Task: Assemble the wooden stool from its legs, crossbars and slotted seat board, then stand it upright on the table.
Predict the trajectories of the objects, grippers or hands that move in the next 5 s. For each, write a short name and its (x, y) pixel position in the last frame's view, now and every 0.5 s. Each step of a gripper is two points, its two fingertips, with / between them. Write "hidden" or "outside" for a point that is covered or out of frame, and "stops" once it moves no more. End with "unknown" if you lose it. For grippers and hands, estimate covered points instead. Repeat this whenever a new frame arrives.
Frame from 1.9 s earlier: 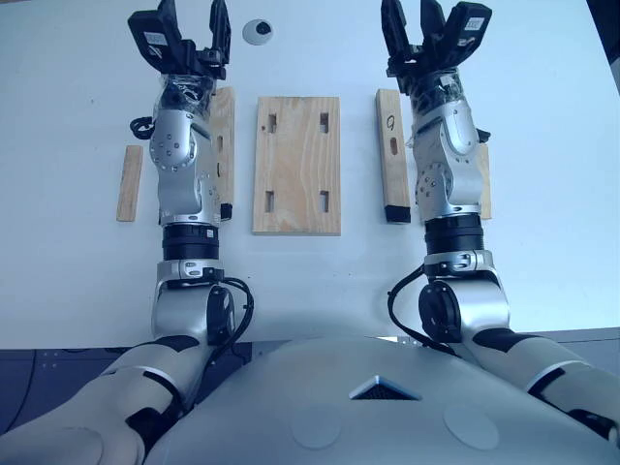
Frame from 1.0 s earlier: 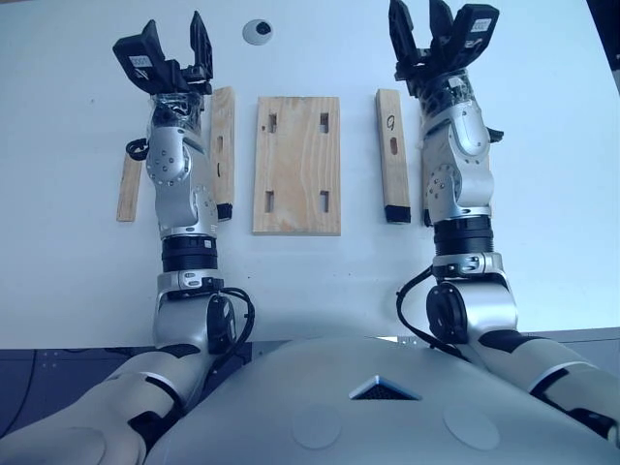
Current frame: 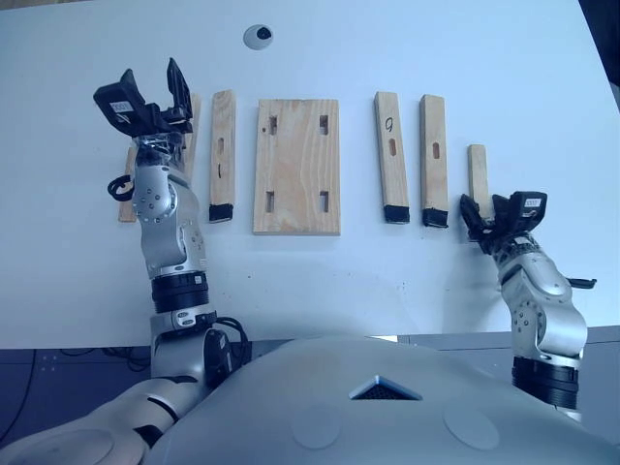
short wooden crossbar with black mark: (480, 182) (478, 177) (469, 6) (383, 28) (328, 41) (286, 44) (200, 71) (141, 117) (148, 120) (156, 123) (155, 126)
left gripper: (130, 69)/(171, 57) (132, 62)/(172, 50) (254, 0)/(281, 0) (288, 2)/(309, 0) (310, 3)/(323, 0) (274, 10)/(284, 5) (186, 48)/(198, 39) (126, 99)/(136, 92) (136, 103)/(146, 96) (145, 107)/(156, 101) (134, 115)/(155, 111)
right gripper: (463, 194)/(495, 195) (470, 189)/(490, 188) (456, 16)/(481, 11) (378, 48)/(402, 33) (329, 68)/(351, 48) (330, 74)/(354, 51) (351, 76)/(381, 52) (381, 69)/(413, 50) (376, 77)/(407, 58) (372, 85)/(402, 66) (388, 93)/(418, 77)

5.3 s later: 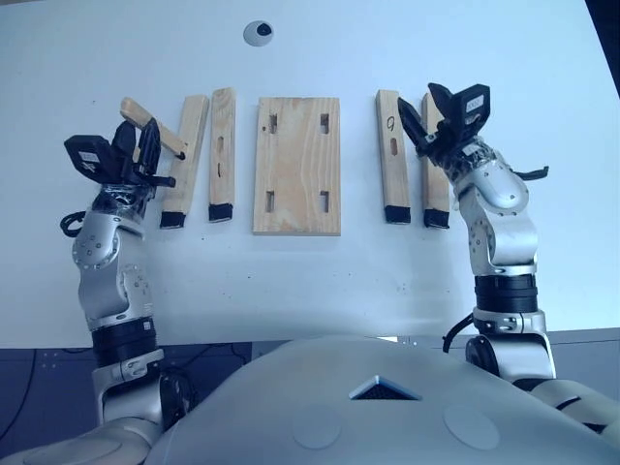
short wooden crossbar with black mark: (154, 128) (153, 127) (151, 126) hidden hidden hidden (302, 0) (300, 60) (294, 134) (290, 174) (293, 187)
wooden leg with black taped end: (185, 161) (184, 161) (179, 130) (192, 8) (292, 1) (319, 0) (338, 23) (358, 74) (365, 137) (348, 154) (347, 157)
left gripper: (127, 120)/(154, 117) (160, 184)/(194, 185) (165, 154)/(192, 153) (201, 14)/(218, 5) (283, 36)/(295, 23) (302, 53)/(314, 41) (272, 85)/(284, 76) (201, 78)/(212, 68) (151, 67)/(161, 54) (156, 78)/(166, 66) (160, 88)/(171, 77)
right gripper: (398, 97)/(428, 83) (431, 108)/(462, 98) (416, 102)/(446, 91) (371, 54)/(398, 37) (335, 9)/(349, 6) (331, 0)/(343, 0) (327, 0)/(327, 12) (331, 75)/(334, 68) (334, 162)/(339, 131) (322, 185)/(320, 153) (325, 191)/(321, 159)

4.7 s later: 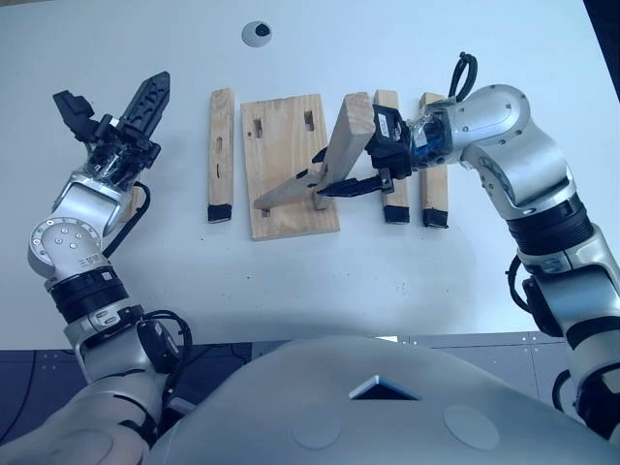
short wooden crossbar with black mark: (289, 189) (298, 185) (313, 178) (316, 177) (323, 169) (306, 161) (313, 171) (318, 170) (321, 168) (319, 169) (321, 164)
wooden leg with black taped end: (341, 159) (354, 155) (378, 149) (382, 148) (383, 152) (384, 153) (391, 152) (394, 151) (395, 151) (391, 150) (389, 150)
slotted wooden seat board: (288, 167) (297, 164) (310, 156) (312, 156) (313, 156) (313, 156) (316, 156) (318, 157) (318, 157) (318, 157) (323, 155)
left gripper: (158, 82)/(168, 72) (185, 102)/(198, 101) (284, 152)/(303, 191) (287, 174)/(299, 199) (288, 183)/(295, 195) (262, 172)/(268, 184) (263, 173)/(269, 186) (267, 170)/(272, 184) (271, 166)/(275, 180) (271, 168)/(274, 180) (272, 158)/(277, 173)
right gripper: (317, 193)/(312, 161) (341, 194)/(339, 163) (397, 198)/(400, 170) (400, 161)/(406, 128) (400, 152)/(408, 110) (408, 146)/(417, 101) (392, 181)/(406, 139) (384, 189)/(400, 147) (380, 186)/(393, 146) (368, 182)/(372, 140) (363, 182)/(366, 149)

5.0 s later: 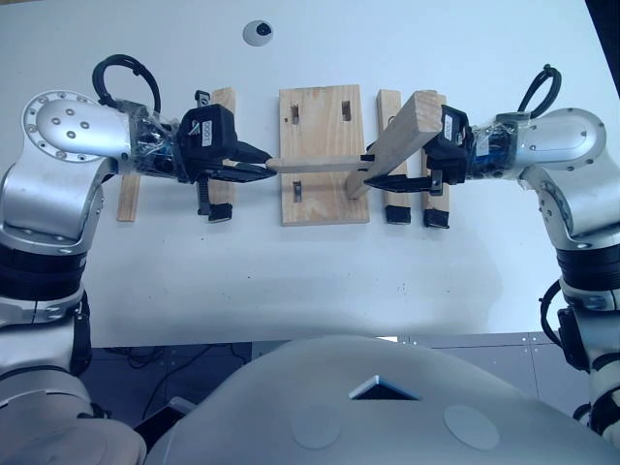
short wooden crossbar with black mark: (321, 164) (322, 170) (313, 154) (306, 153) (263, 210) (232, 232) (204, 245) (189, 253) (191, 254) hidden hidden
wooden leg with black taped end: (389, 150) (386, 152) (381, 141) (379, 139) (353, 156) (350, 157) (352, 155) stops
slotted wooden seat board: (323, 155) (321, 155) (319, 143) (318, 138) (295, 152) stops
wooden leg marked 1: (222, 155) (222, 155) (222, 155) (222, 155) (222, 155) (222, 155) (222, 155) (222, 155) (222, 153) (223, 144) (224, 142)
left gripper: (272, 158)/(277, 173) (281, 171)/(285, 183) (269, 149)/(274, 164) (275, 127)/(279, 146) (305, 108)/(307, 145) (268, 149)/(275, 185) (215, 204)/(229, 235) (184, 240)/(200, 264) (194, 243)/(203, 259) outside outside
right gripper: (363, 182)/(366, 149) (359, 183)/(362, 151) (354, 172)/(357, 140) (352, 169)/(356, 136) (331, 185)/(331, 153) (351, 188)/(356, 153) (382, 189)/(393, 149) (399, 189)/(414, 147) (395, 192)/(410, 150) outside outside

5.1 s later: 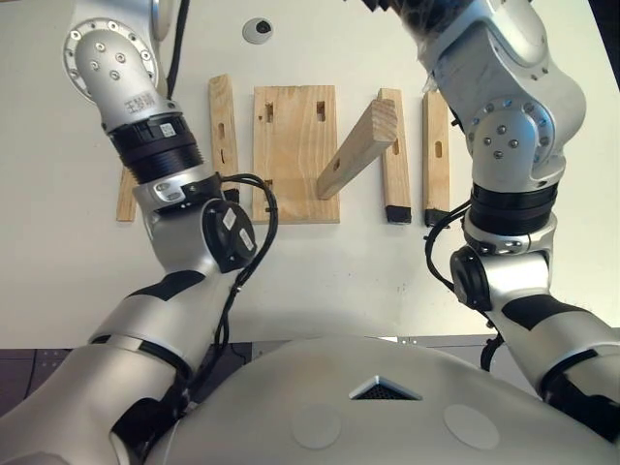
short wooden crossbar with black mark: hidden hidden hidden hidden hidden (436, 102) (435, 127) (434, 115) (430, 118) stops
left gripper: outside outside outside outside outside (0, 5)/(14, 0) (0, 12)/(15, 0) (0, 12)/(14, 0) (0, 12)/(12, 0) (0, 55)/(4, 33) (0, 82)/(0, 56)
right gripper: outside outside outside outside outside (447, 82)/(450, 78) (445, 108)/(449, 102) (445, 94)/(449, 88) (441, 98)/(446, 92) (437, 97)/(442, 91) (436, 94)/(441, 89)

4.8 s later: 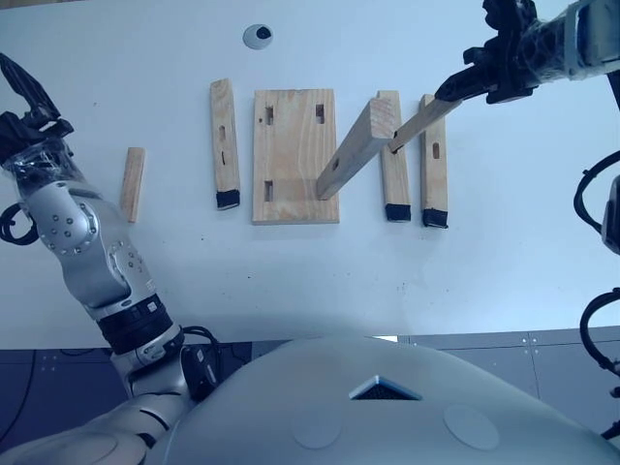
short wooden crossbar with black mark: (427, 118) (431, 114) (436, 115) (442, 117) (426, 125) (402, 134) (398, 136) (395, 138) (393, 139) hidden hidden
wooden leg marked 9: (393, 156) (400, 153) (409, 152) (418, 151) (407, 157) (388, 165) (386, 166) (386, 166) (386, 155) (387, 65) (378, 7)
wooden leg with black taped end: (436, 160) (436, 160) (442, 159) (450, 158) stops
left gripper: (0, 78)/(0, 51) (0, 87)/(0, 61) (0, 96)/(0, 70) (0, 104)/(0, 77) (0, 107)/(0, 79) (0, 107)/(0, 79) (0, 74)/(9, 53) (0, 40)/(19, 25) (16, 9)/(43, 0) (134, 4)/(166, 0) (238, 0)/(265, 0)
right gripper: (435, 96)/(440, 90) (437, 93)/(442, 87) (441, 96)/(445, 89) (445, 101)/(449, 94) (428, 78)/(433, 69) (404, 45)/(410, 33) (396, 95)/(409, 79) (390, 151)/(409, 130) (383, 185)/(407, 161) (371, 74)/(391, 65) (356, 1)/(370, 0)

